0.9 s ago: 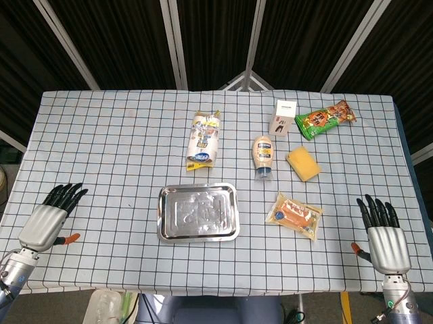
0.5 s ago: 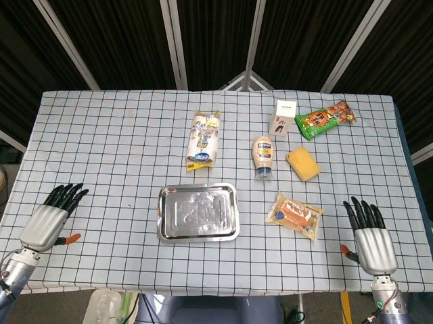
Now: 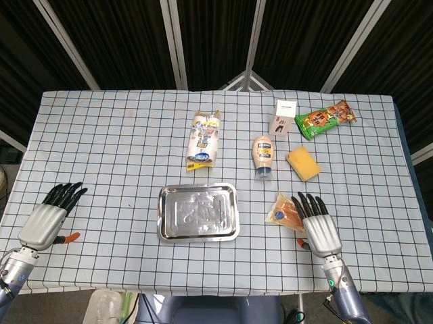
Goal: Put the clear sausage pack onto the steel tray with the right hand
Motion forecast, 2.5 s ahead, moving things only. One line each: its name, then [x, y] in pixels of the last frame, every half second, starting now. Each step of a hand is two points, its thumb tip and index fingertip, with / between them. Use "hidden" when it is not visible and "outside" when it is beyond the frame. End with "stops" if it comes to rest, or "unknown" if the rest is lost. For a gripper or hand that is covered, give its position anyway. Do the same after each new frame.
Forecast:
clear sausage pack: [294, 215] [294, 215] [293, 218] [273, 212] [229, 206] [205, 209]
right robot hand: [298, 239]/[292, 196] [290, 232]/[283, 191] [288, 225]/[285, 198] [271, 220]/[265, 195] [229, 212]/[222, 185] [197, 216]/[188, 183]

